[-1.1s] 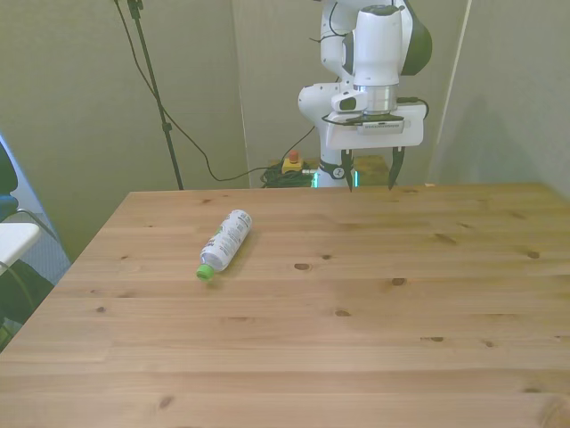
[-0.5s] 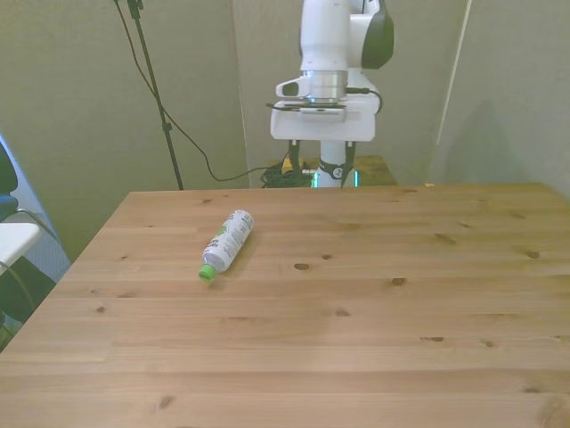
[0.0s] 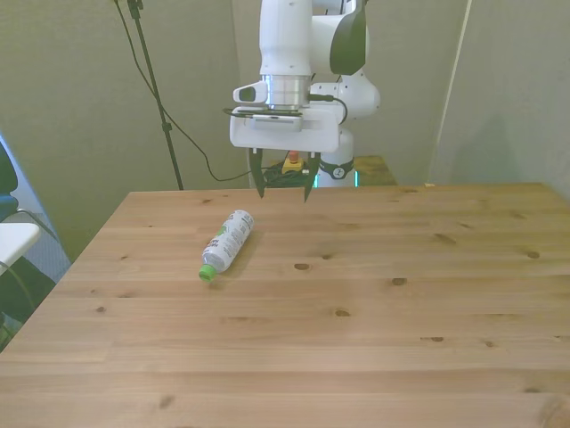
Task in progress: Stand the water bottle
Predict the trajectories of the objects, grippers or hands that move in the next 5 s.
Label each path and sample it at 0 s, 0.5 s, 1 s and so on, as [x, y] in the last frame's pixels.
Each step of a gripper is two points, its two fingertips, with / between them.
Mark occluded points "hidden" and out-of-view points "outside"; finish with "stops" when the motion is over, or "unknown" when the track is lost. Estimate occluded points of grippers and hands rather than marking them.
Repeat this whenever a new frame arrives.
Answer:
white water bottle with green cap: [227, 243] [227, 243] [227, 243] [227, 243] [227, 243] [227, 244] [231, 240] [236, 233] [246, 212] [228, 239] [236, 288]
gripper: [263, 193]/[303, 198] [197, 227]/[234, 239] [187, 257]/[223, 270] [190, 267]/[226, 280] [192, 271]/[227, 284] [193, 269]/[221, 280] [203, 273]/[214, 277] [204, 250]/[215, 254] [214, 192]/[224, 195] [176, 213]/[183, 218] [210, 263]/[216, 272]

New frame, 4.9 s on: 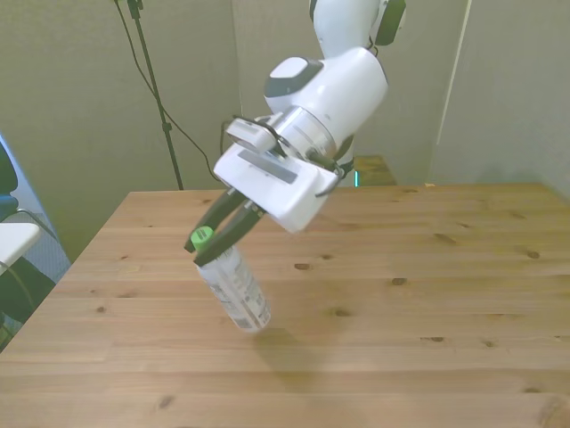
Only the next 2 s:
white water bottle with green cap: [232, 284] [252, 305] [271, 295] [265, 297] [264, 295]
gripper: [200, 253]/[206, 261] [222, 269]/[228, 278] [219, 265]/[231, 283] [230, 229]/[261, 254] [268, 173]/[308, 186]

